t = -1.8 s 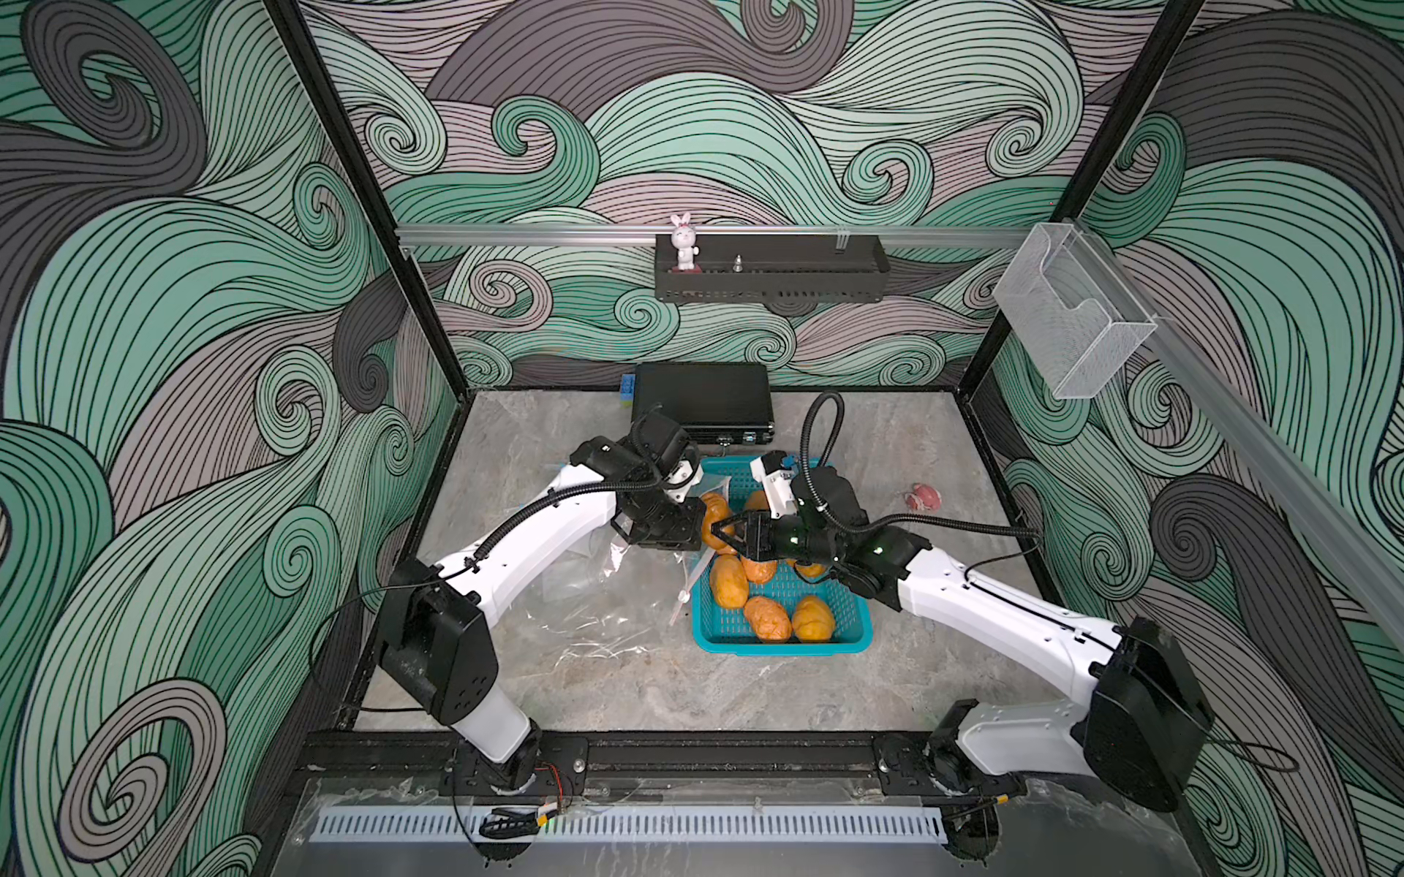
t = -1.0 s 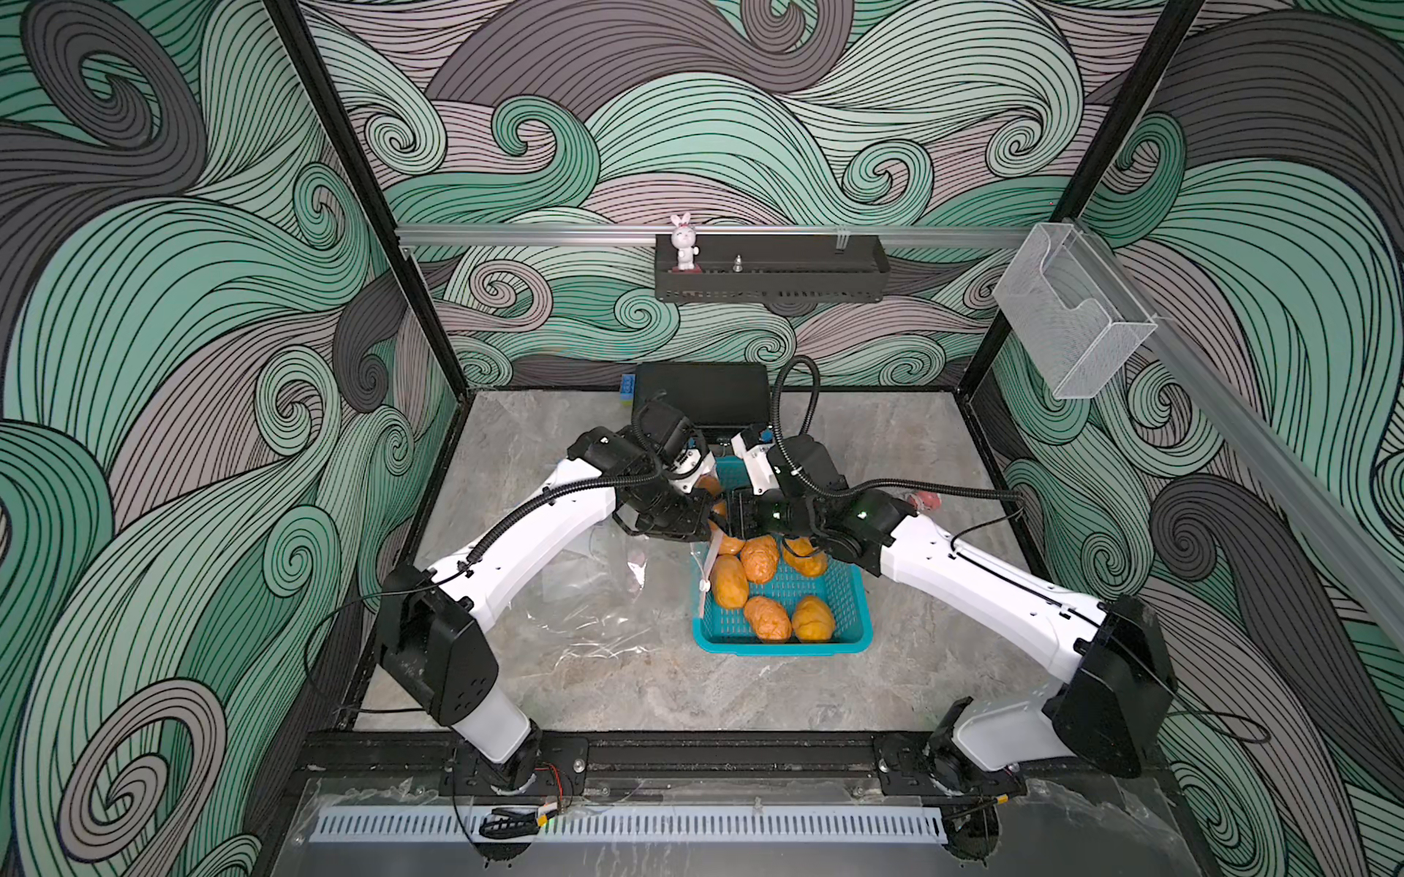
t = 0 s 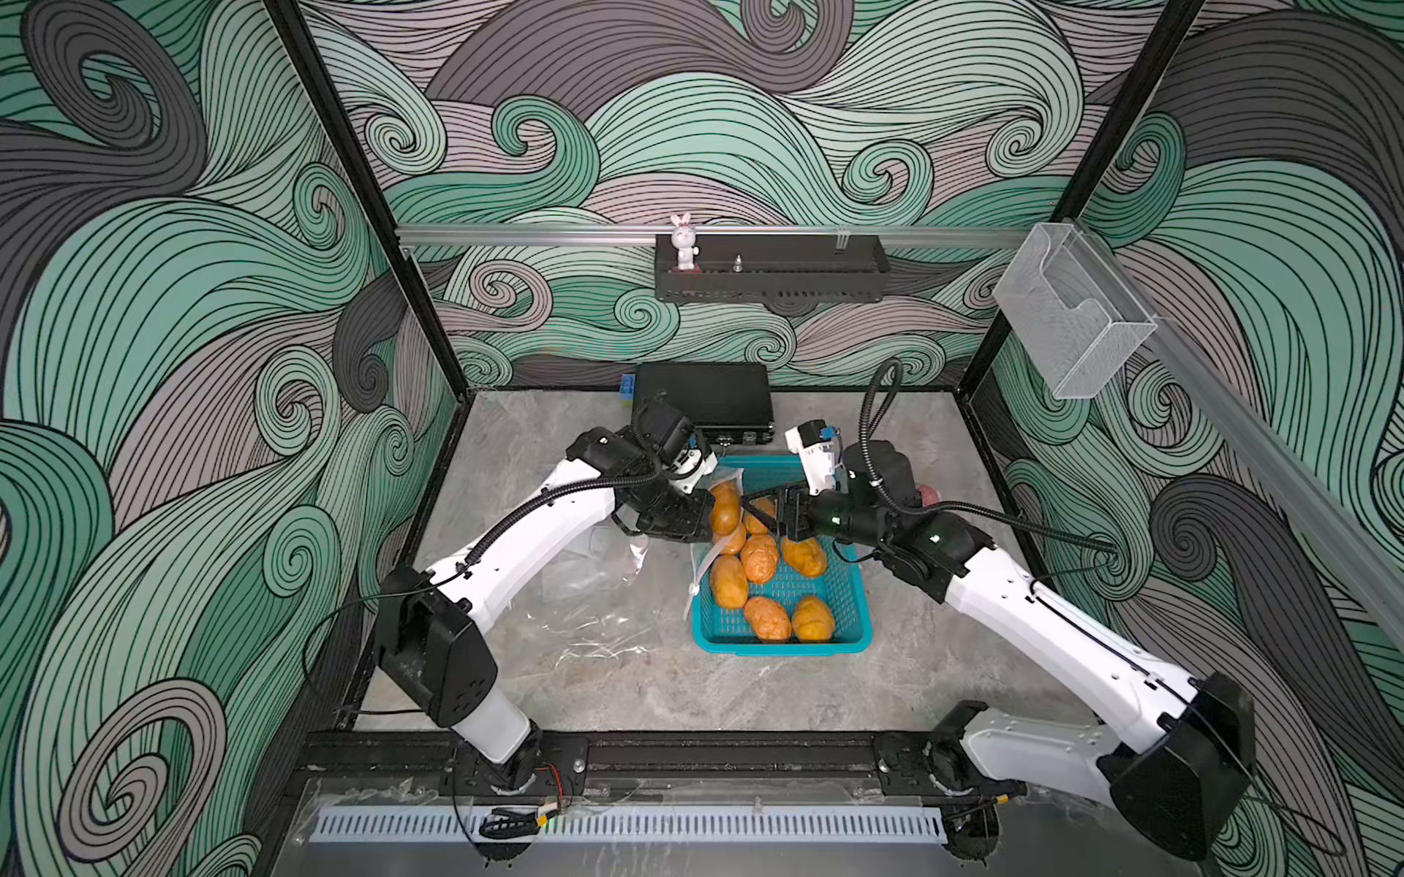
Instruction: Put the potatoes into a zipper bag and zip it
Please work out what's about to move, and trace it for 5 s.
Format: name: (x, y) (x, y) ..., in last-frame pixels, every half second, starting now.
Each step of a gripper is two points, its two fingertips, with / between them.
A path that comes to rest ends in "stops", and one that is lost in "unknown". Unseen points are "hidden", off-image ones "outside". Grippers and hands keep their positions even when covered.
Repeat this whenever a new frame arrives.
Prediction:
clear bag with pink zipper: (663, 546) (663, 545) (663, 544) (663, 544) (663, 541) (663, 530) (651, 509) (631, 488) (623, 507) stops
orange-brown potato: (724, 509) (720, 503) (718, 498) (719, 499) (720, 500) (713, 509) (671, 515) (610, 517) (582, 539) stops
robot's left gripper: (708, 539)/(710, 539) (711, 533)/(714, 533) (712, 533)/(714, 533) (712, 535)/(714, 535) (712, 535)/(714, 535) (691, 529)/(693, 530) (656, 507)/(658, 507) (609, 458)/(611, 458) (598, 484)/(600, 485) (630, 490)/(632, 491) (636, 499)/(638, 500)
robot's right gripper: (744, 500)/(767, 496) (744, 520)/(757, 521) (731, 516)/(743, 520) (727, 518)/(737, 522) (722, 526)/(722, 526) (737, 518)/(737, 518) (728, 511)/(728, 511) (691, 477)/(691, 477) (678, 491)/(690, 491) (761, 494)/(788, 498) (792, 549)/(827, 545)

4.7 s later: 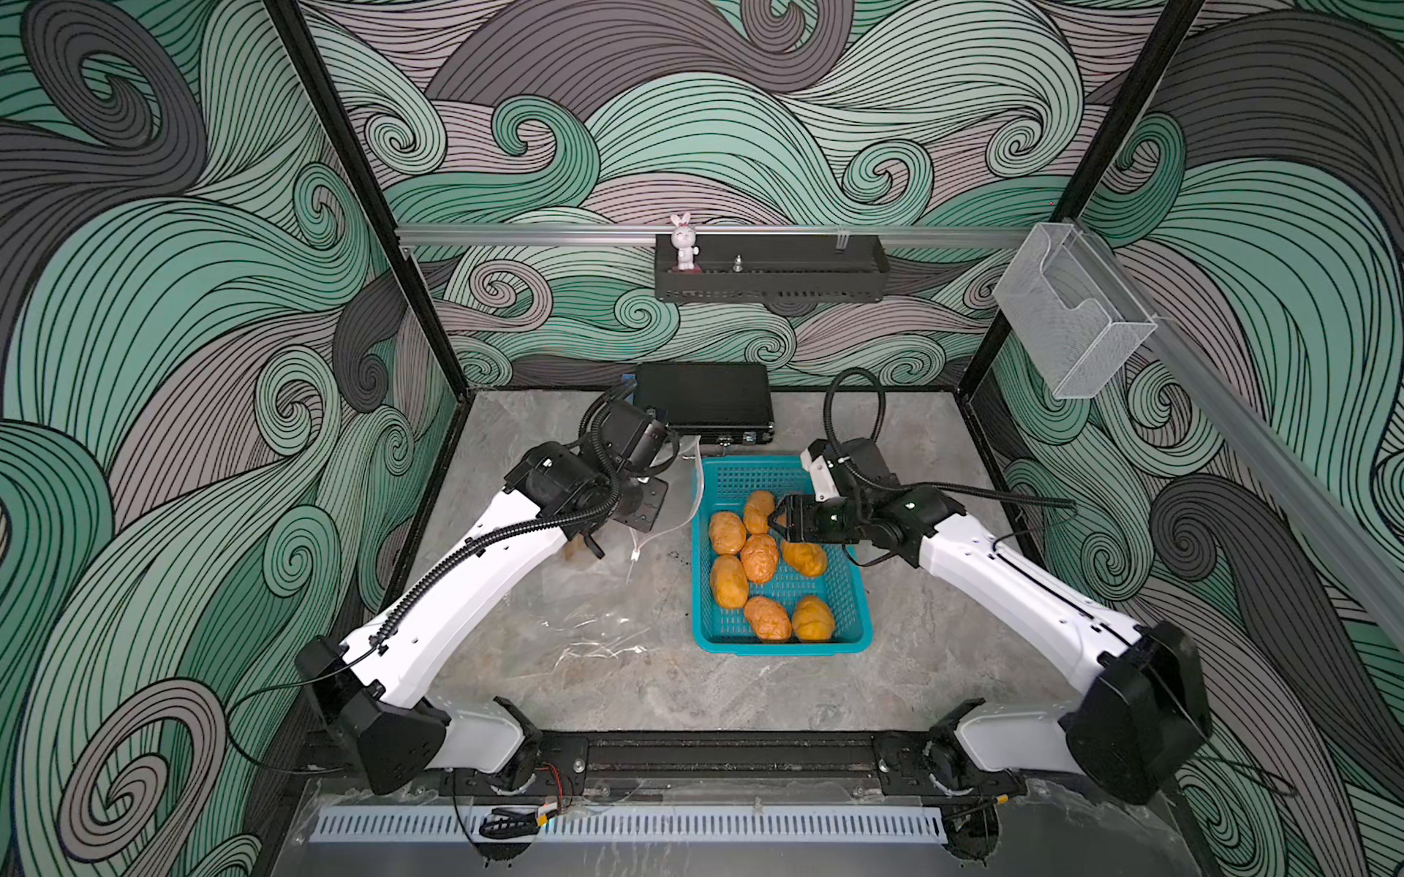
yellow-orange potato: (805, 557) (807, 557) (806, 553) (801, 543) (733, 489) (695, 476) (684, 476) (661, 507) (597, 553) stops
robot's right gripper: (773, 520)/(805, 522) (792, 546)/(827, 539) (784, 558)/(817, 547) (780, 535)/(811, 529) (713, 465)/(735, 468) (675, 458)/(692, 463) (671, 462)/(690, 465) (670, 477)/(703, 476) (733, 471)/(768, 458) (775, 542)/(812, 539) (758, 570)/(794, 569)

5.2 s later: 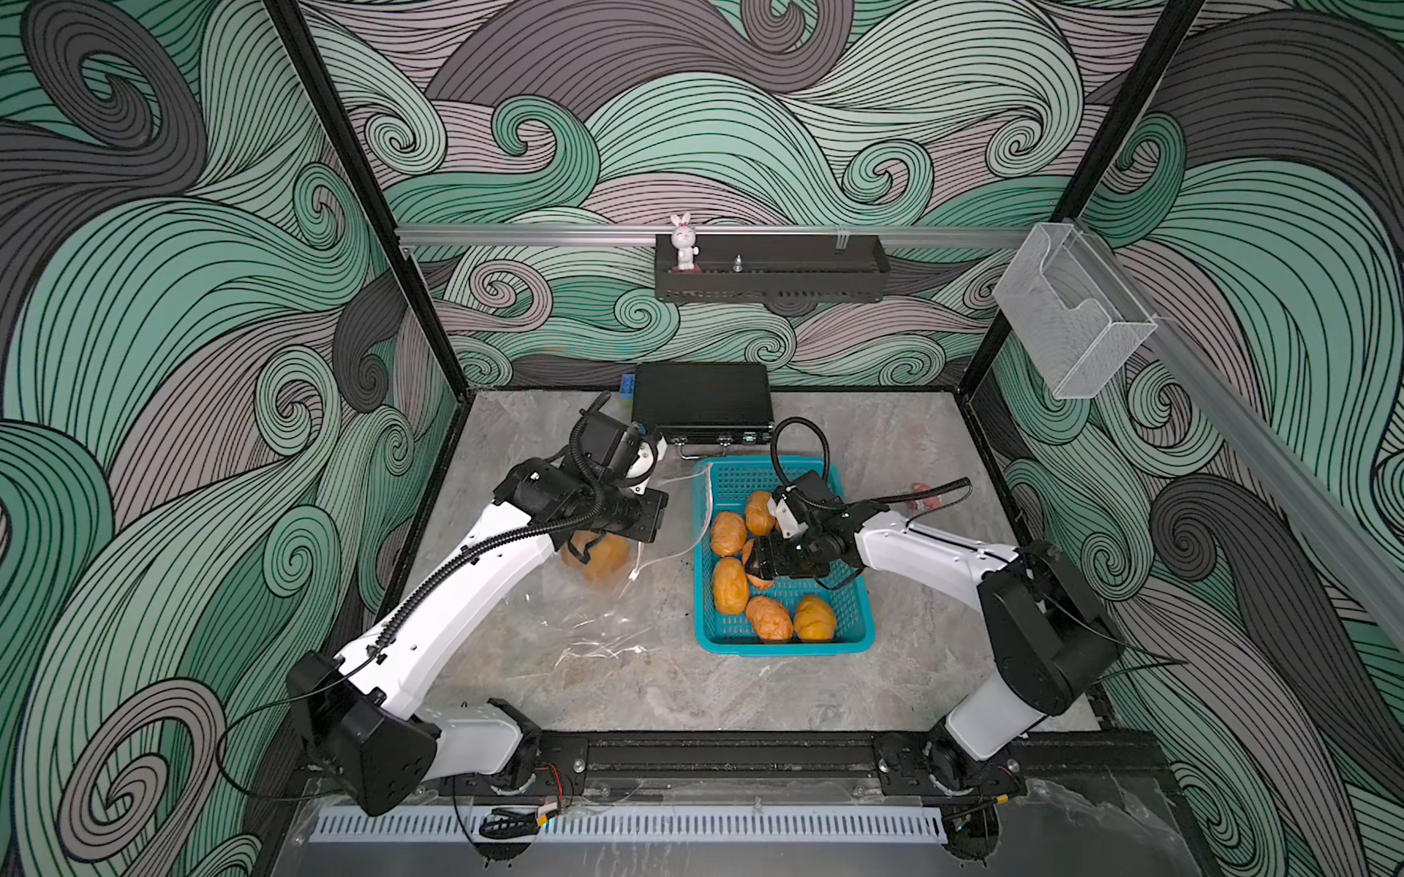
clear bag with pink zipper: (634, 526) (634, 526) (634, 526) (634, 528) (631, 528) (631, 528) (635, 530) (646, 538) stops
orange-brown potato: (581, 553) (581, 553) (581, 553) (581, 553) (581, 553) (581, 553) (583, 554) (602, 563) (621, 573) stops
yellow-orange potato: (606, 555) (606, 555) (606, 555) (606, 555) (606, 555) (606, 555) (604, 558) (621, 559) (639, 560) stops
orange potato: (759, 563) (768, 559) (774, 526) (729, 503) (696, 497) (675, 519) (624, 542) (633, 546) (655, 548) (659, 556) (662, 557)
robot's left gripper: (655, 516)/(657, 517) (654, 516)/(656, 517) (655, 517)/(657, 517) (659, 519)/(661, 520) (660, 520)/(662, 520) (660, 520)/(662, 520) (661, 521)/(663, 521) (661, 528)/(663, 529) (660, 545)/(662, 546) (664, 549)/(666, 550) (655, 545)/(672, 555)
robot's right gripper: (751, 568)/(786, 568) (754, 568)/(783, 568) (764, 541)/(786, 540) (733, 508)/(750, 499) (683, 515)/(704, 506) (677, 520)/(708, 508) (707, 515)/(737, 492) (743, 533)/(756, 479) (721, 518)/(716, 472) (708, 523)/(705, 509) (707, 514)/(707, 513)

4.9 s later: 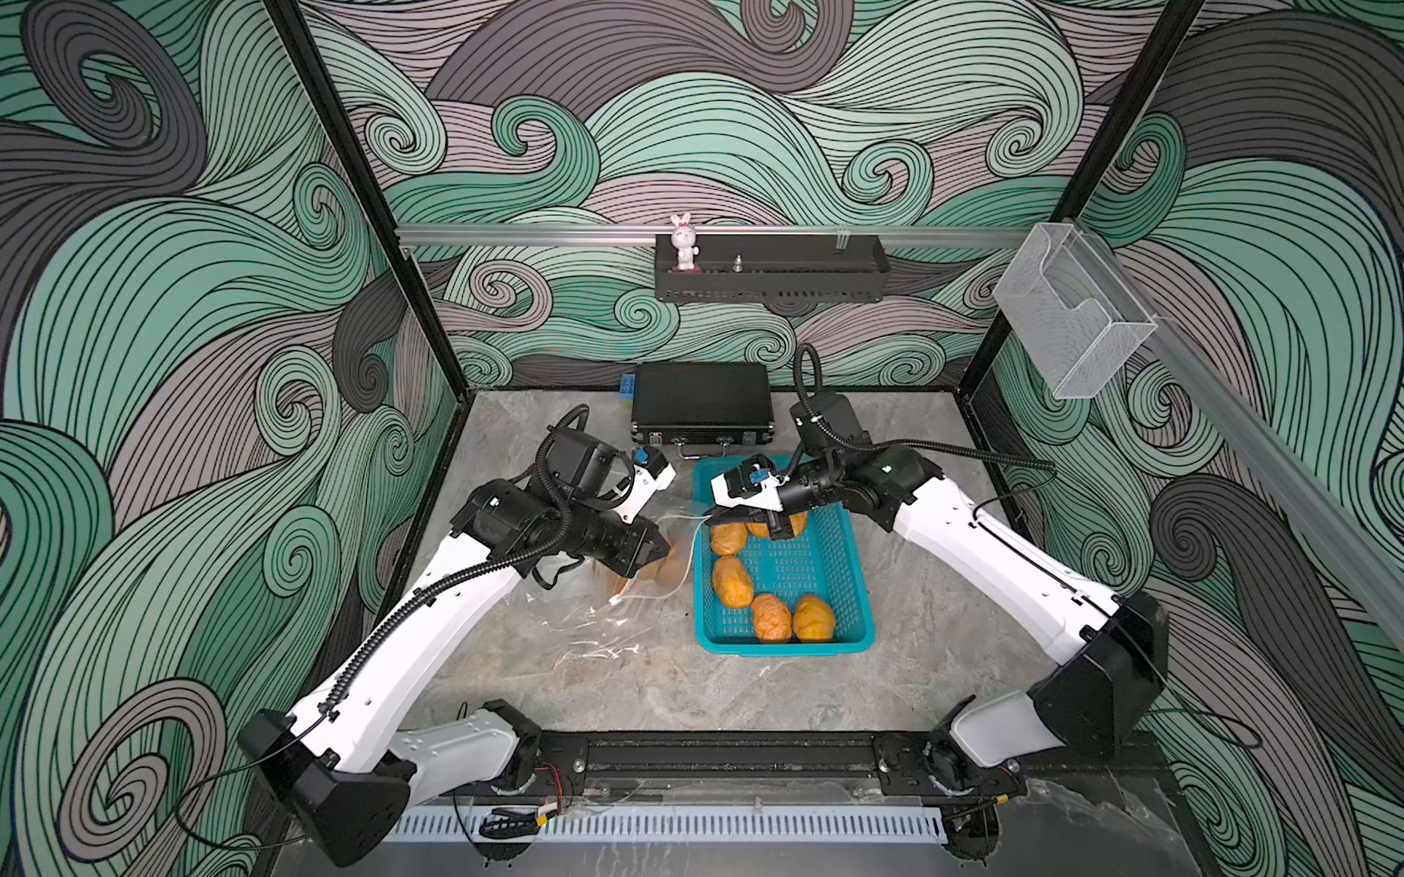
orange-brown potato: (621, 577) (638, 555) (638, 561) (627, 569) (622, 577) (625, 586) (623, 597) stops
yellow-orange potato: (641, 566) (649, 546) (647, 553) (638, 559) (634, 566) (638, 573) (638, 584) stops
orange potato: (663, 563) (660, 531) (660, 533) (658, 541) (656, 549) (656, 557) (656, 567) (658, 573) stops
robot's left gripper: (662, 549)/(667, 552) (584, 531)/(630, 558) (594, 552)/(619, 570) (610, 558)/(612, 560) (610, 531)/(612, 532) (637, 543)/(639, 546) (643, 551)/(644, 553) (645, 553)/(647, 555) (646, 557)/(648, 559) (643, 559)/(644, 561) (632, 561)/(633, 564)
robot's right gripper: (707, 518)/(707, 517) (723, 470)/(723, 469) (722, 461)/(722, 460) (722, 462)/(722, 462) (746, 511)/(745, 445) (701, 524)/(691, 470) (670, 553)/(654, 508) (658, 549)/(646, 518) (654, 549)/(649, 536) (653, 544)/(651, 540) (662, 538)/(661, 534)

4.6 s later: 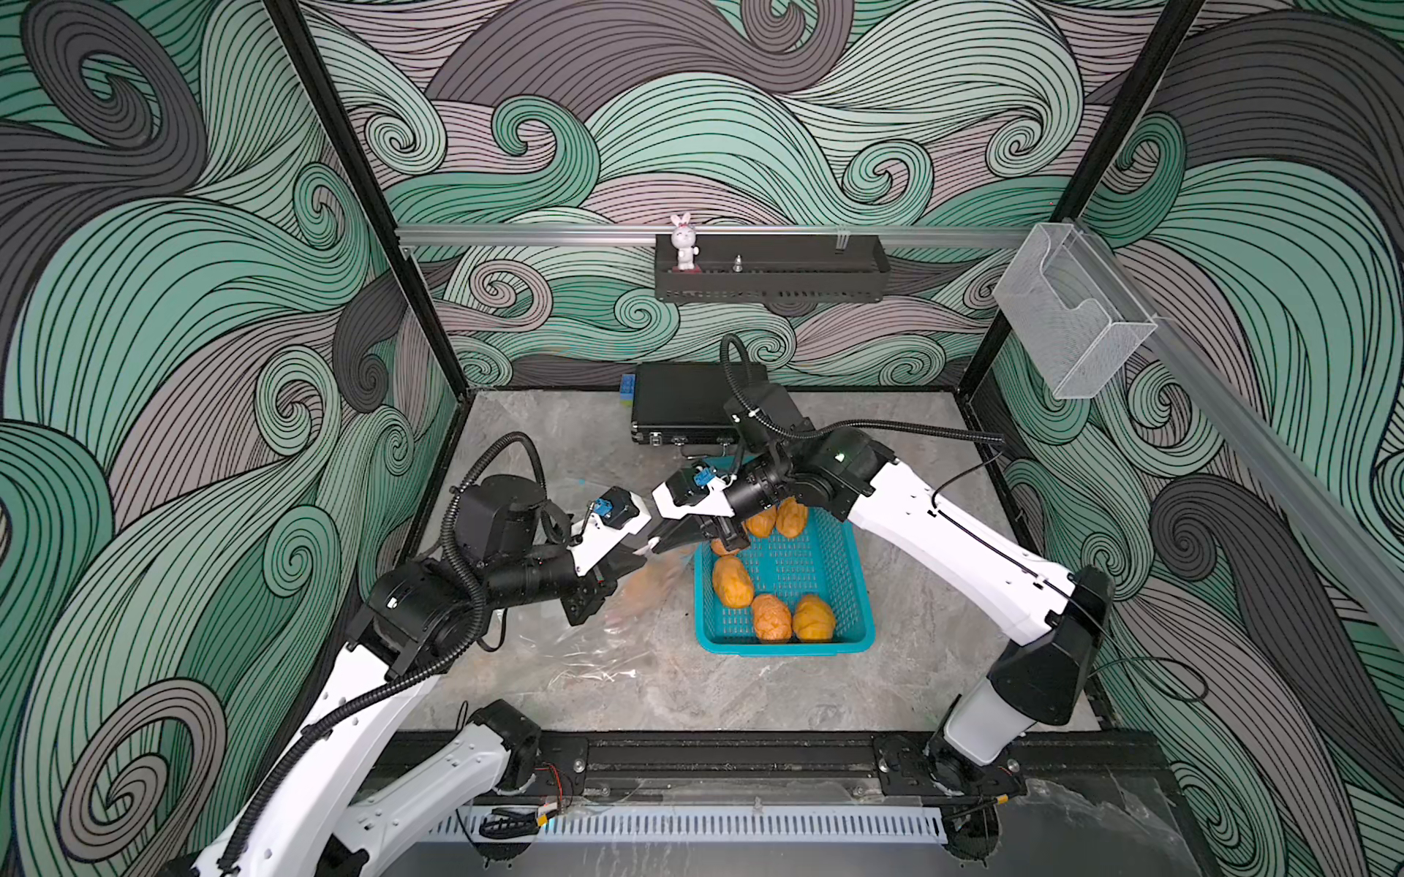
clear bag with pink zipper: (647, 566) (645, 570) (643, 574) (641, 579) (642, 577) (646, 576) (650, 574) (651, 570) (667, 495) (721, 365) (814, 401)
orange-brown potato: (621, 601) (619, 609) (616, 617) (614, 625) (614, 625) (616, 626) (619, 627) (621, 623) (646, 556) (718, 438) (821, 447)
yellow-orange potato: (636, 590) (636, 596) (636, 601) (636, 607) (638, 607) (640, 608) (643, 609) (644, 602) (666, 533) (734, 415) (839, 438)
orange potato: (656, 577) (659, 581) (662, 585) (665, 590) (666, 588) (669, 589) (672, 589) (673, 581) (694, 509) (739, 390) hidden
robot's left gripper: (642, 559)/(643, 562) (630, 562)/(631, 564) (610, 562)/(612, 564) (594, 568)/(595, 571) (592, 570)/(594, 573) (590, 572)/(592, 574) (589, 573)/(590, 576) (589, 574)/(591, 576) (569, 521)/(614, 569) (539, 515)/(595, 555) (570, 526)/(621, 560)
robot's right gripper: (654, 543)/(653, 539) (663, 535)/(662, 532) (672, 522)/(671, 519) (681, 510)/(680, 506) (698, 499)/(697, 496) (724, 491)/(723, 489) (730, 488)/(730, 486) (730, 486)/(730, 484) (710, 418)/(710, 415) (829, 246)/(831, 245) (930, 327)/(932, 327)

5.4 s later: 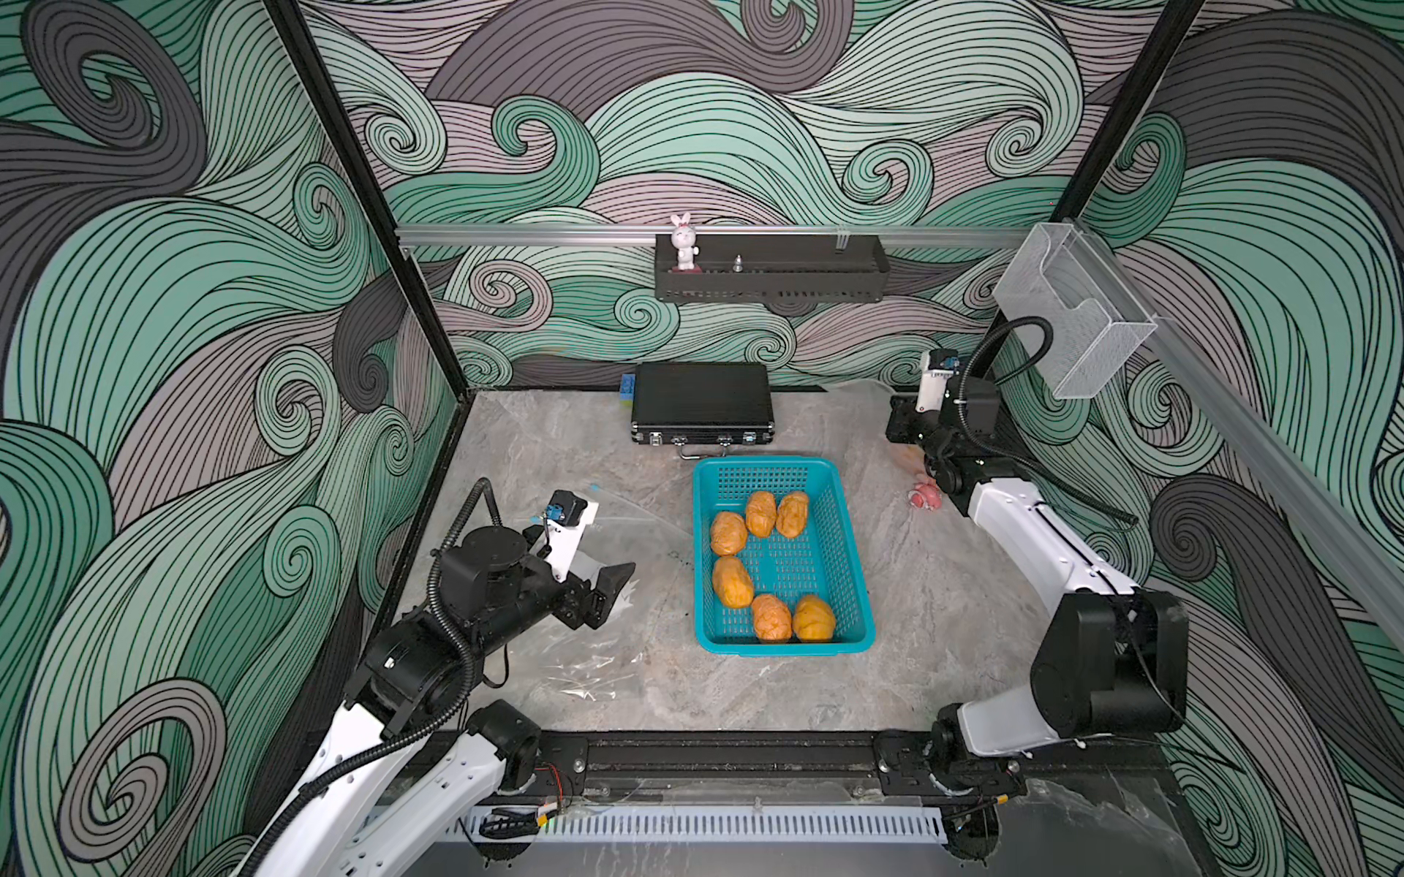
robot's left gripper: (584, 535)/(633, 566) (577, 537)/(626, 562) (542, 546)/(597, 548) (495, 586)/(537, 552) (484, 580)/(510, 537) (518, 552)/(533, 527) (530, 525)/(532, 523) (553, 451)/(577, 432) (582, 472)/(604, 456) (589, 484)/(609, 468) (602, 494)/(616, 480)
robot's right gripper: (898, 398)/(901, 399) (864, 419)/(887, 423) (854, 398)/(887, 399) (751, 491)/(779, 475) (744, 522)/(771, 502) (745, 527)/(772, 505) (742, 528)/(768, 506) (739, 531)/(764, 509) (739, 533)/(764, 508) (734, 543)/(758, 516) (731, 550)/(754, 521)

